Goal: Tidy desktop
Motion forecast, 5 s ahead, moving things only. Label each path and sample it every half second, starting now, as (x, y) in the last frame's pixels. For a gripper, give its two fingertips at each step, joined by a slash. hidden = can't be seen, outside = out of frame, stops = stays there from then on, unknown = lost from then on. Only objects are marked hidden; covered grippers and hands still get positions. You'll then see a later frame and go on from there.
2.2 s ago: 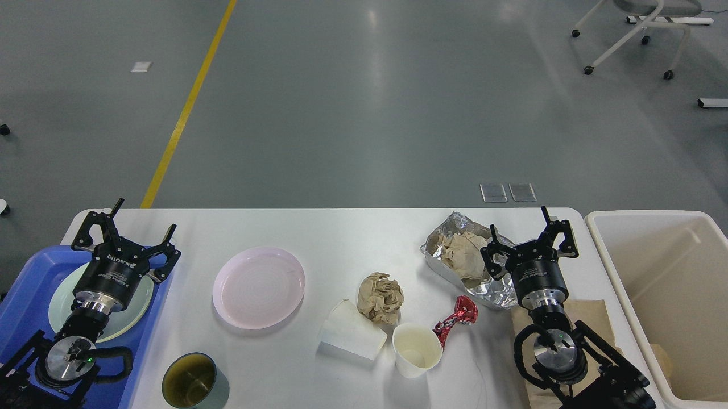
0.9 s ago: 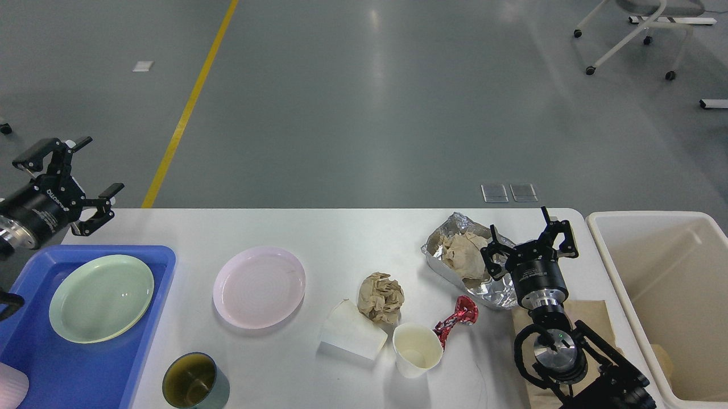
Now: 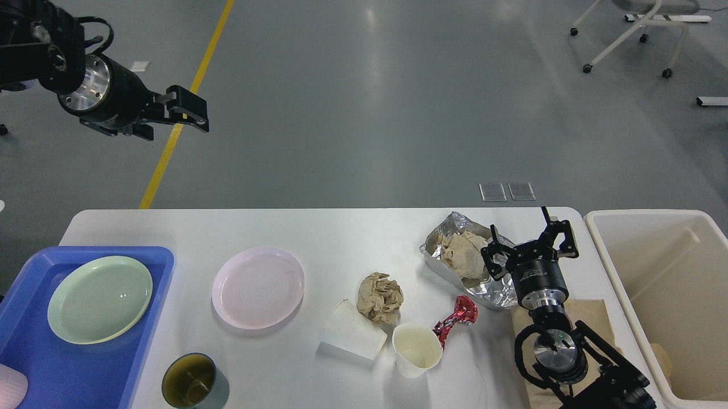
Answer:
dark teal mug: (195, 383) (195, 383) (195, 383) (195, 383) (195, 383) (193, 383) (191, 384) (189, 377) (172, 321) (148, 252) (108, 255)
robot's left gripper: (207, 125)/(156, 132) (256, 168)/(191, 164) (233, 211)/(155, 222) (223, 281)/(156, 287) (201, 349)/(147, 352) (181, 378)/(134, 375) (166, 385)/(163, 385) (159, 383)/(159, 383) (147, 330)/(147, 330) (128, 233)/(128, 233) (73, 246)/(73, 246)

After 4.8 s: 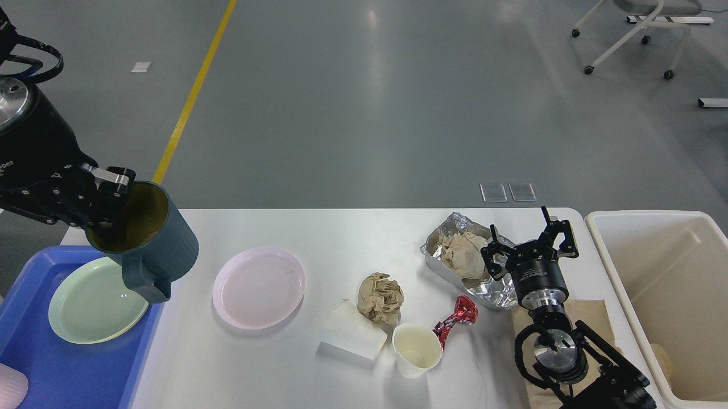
dark teal mug: (144, 239) (59, 278) (54, 340) (59, 371) (62, 379) stops
robot's left gripper: (116, 236)/(115, 237) (15, 281)/(14, 281) (14, 356)/(14, 356) (27, 382)/(27, 382) (32, 390)/(31, 390) (58, 377)/(1, 394) (49, 386)/outside (54, 288)/outside (139, 212)/(55, 216) (178, 215)/(93, 220) (216, 227)/(151, 232)

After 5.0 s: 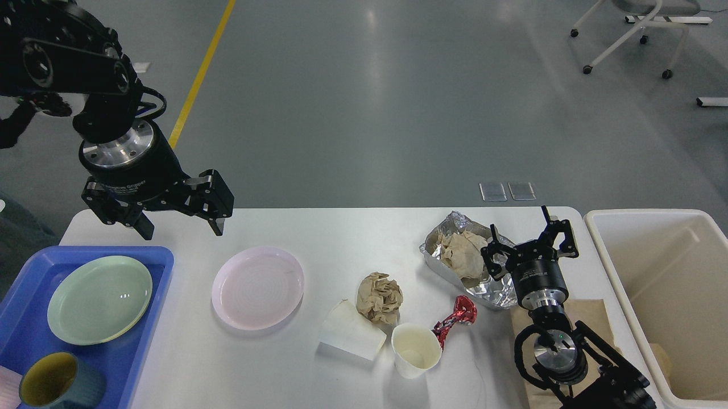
pink plate: (259, 289) (259, 289) (259, 289) (259, 289) (259, 289) (259, 289) (260, 289) (268, 295) (248, 258) (257, 212) (266, 203)
robot's left gripper: (217, 228)/(154, 234) (227, 257)/(179, 274) (213, 305)/(169, 328) (219, 296)/(184, 320) (228, 297)/(204, 316) (226, 308)/(215, 317) (225, 319)/(225, 319) (228, 321)/(228, 321) (200, 280)/(200, 280) (204, 229)/(204, 229) (210, 223)/(210, 223)

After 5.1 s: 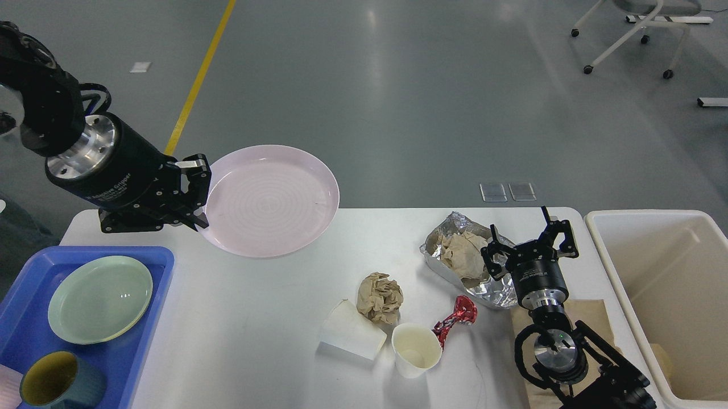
pink plate: (267, 201) (163, 211) (129, 247) (99, 279) (87, 290) (99, 297) stops
robot's left gripper: (201, 222)/(201, 222) (73, 241)/(73, 241) (46, 285)/(46, 285) (42, 304)/(42, 304) (34, 311)/(29, 314) (41, 277)/outside (52, 222)/(7, 253) (107, 136)/(87, 176) (126, 100)/(166, 136) (151, 153)/(195, 178) (141, 168)/(186, 192)

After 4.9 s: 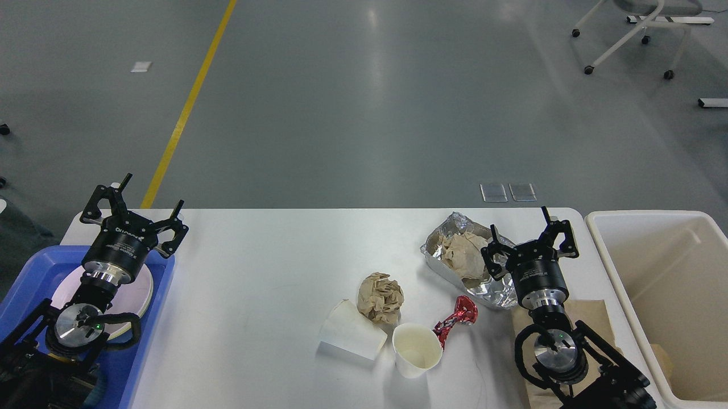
robot's left gripper: (141, 168)/(185, 192) (135, 159)/(180, 185) (143, 148)/(189, 172) (142, 174)/(191, 191) stops
robot's right gripper: (537, 204)/(492, 222) (537, 204)/(492, 222) (536, 204)/(492, 222) (536, 204)/(491, 222) (537, 204)/(492, 222) (537, 204)/(492, 222) (541, 201)/(496, 220) (584, 178)/(534, 195) (546, 188)/(502, 212) (557, 187)/(515, 212) (568, 121)/(526, 154)

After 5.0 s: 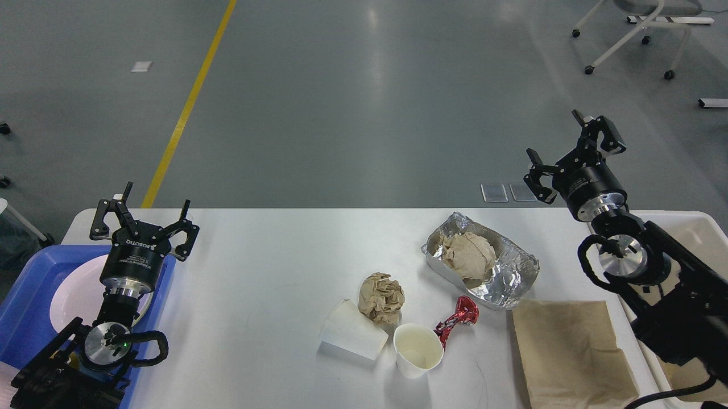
robot's right gripper: (567, 116)/(526, 150) (537, 84)/(532, 129) (492, 142)/(531, 165) (516, 207)/(580, 204) (556, 238)/(632, 239) (581, 250)/(656, 260) (460, 304)/(519, 315) (403, 341)/(455, 349) (425, 349)/(455, 353) (440, 355)/(440, 355) (438, 357)/(438, 357)

